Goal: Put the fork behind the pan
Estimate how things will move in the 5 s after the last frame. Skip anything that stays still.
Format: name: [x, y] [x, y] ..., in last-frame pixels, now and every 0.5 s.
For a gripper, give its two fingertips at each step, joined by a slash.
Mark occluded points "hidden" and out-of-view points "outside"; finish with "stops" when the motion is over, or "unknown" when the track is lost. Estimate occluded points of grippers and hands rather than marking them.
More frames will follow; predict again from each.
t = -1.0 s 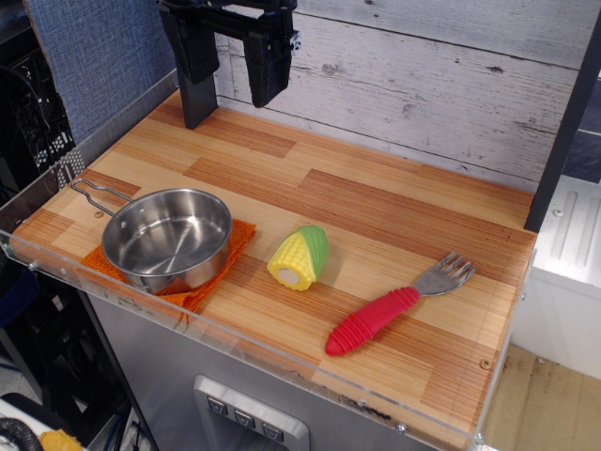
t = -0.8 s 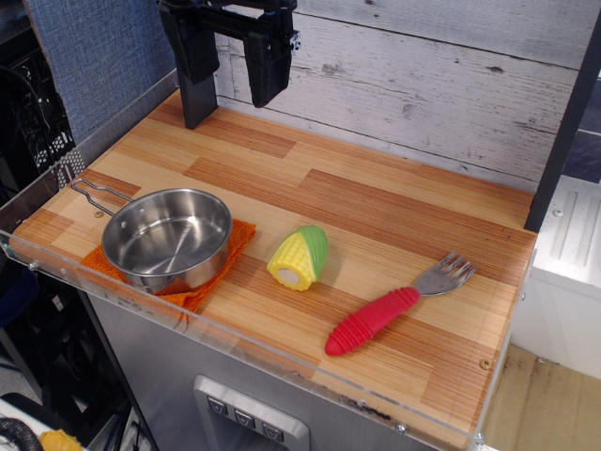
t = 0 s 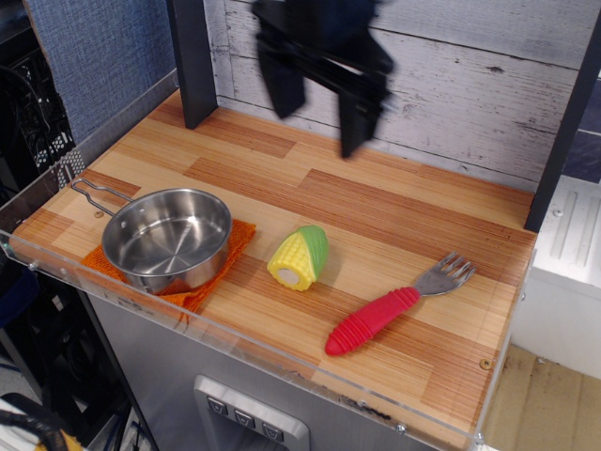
red-handled fork: [398, 303] [398, 303] [398, 303] [398, 303] [398, 303] [395, 301] [386, 279] [308, 116] [193, 109] [164, 119] [193, 149]
black robot gripper: [288, 113]/[353, 151] [325, 216]/[374, 262] [333, 275]/[377, 330] [328, 304]/[372, 361] [330, 319]/[371, 371] [344, 315]/[372, 351] [336, 290]/[362, 322] [259, 134]/[289, 156] [155, 122]/[182, 137] [128, 128]/[156, 142] [160, 160]/[184, 174]

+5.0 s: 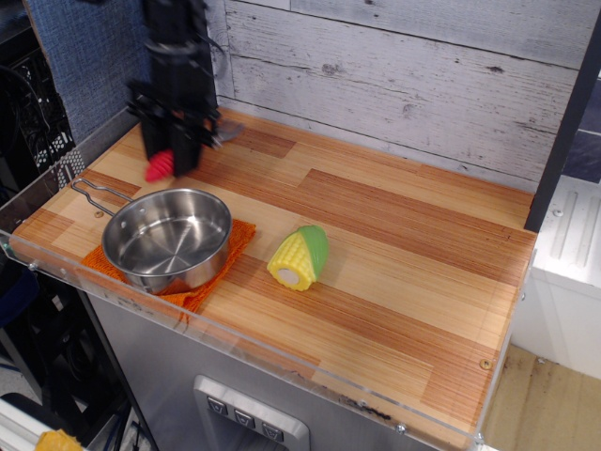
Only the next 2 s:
red-handled fork: [193, 149] [215, 157] [227, 161] stops
black robot gripper: [160, 160]/[184, 174] [175, 164]/[205, 179] [170, 120]/[224, 143] [153, 54]/[216, 76] [175, 76]/[234, 92]

